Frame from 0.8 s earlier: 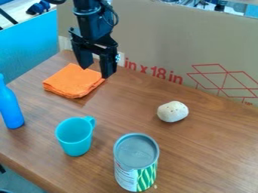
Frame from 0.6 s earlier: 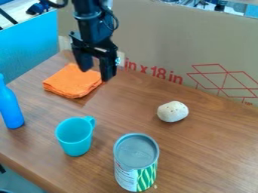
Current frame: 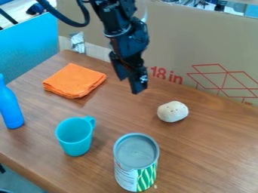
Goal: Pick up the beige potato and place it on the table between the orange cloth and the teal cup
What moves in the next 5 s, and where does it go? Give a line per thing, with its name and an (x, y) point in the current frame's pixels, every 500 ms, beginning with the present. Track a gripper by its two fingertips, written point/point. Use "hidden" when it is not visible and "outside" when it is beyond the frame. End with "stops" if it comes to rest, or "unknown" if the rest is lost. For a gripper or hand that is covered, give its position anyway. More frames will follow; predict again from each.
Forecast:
beige potato: (173, 112) (173, 112) (173, 112) (173, 109) (173, 104) (173, 100) (149, 96) (121, 92) (101, 98) (101, 100) (101, 100)
black robot gripper: (123, 79)/(137, 93) (147, 89)/(160, 104) (160, 95)/(172, 112) (165, 99)/(176, 114) (163, 100)/(174, 114) (162, 101)/(172, 114) (139, 99)/(151, 109) (111, 96)/(125, 104) (90, 102)/(107, 108) (87, 104)/(108, 111) (77, 77)/(101, 85)

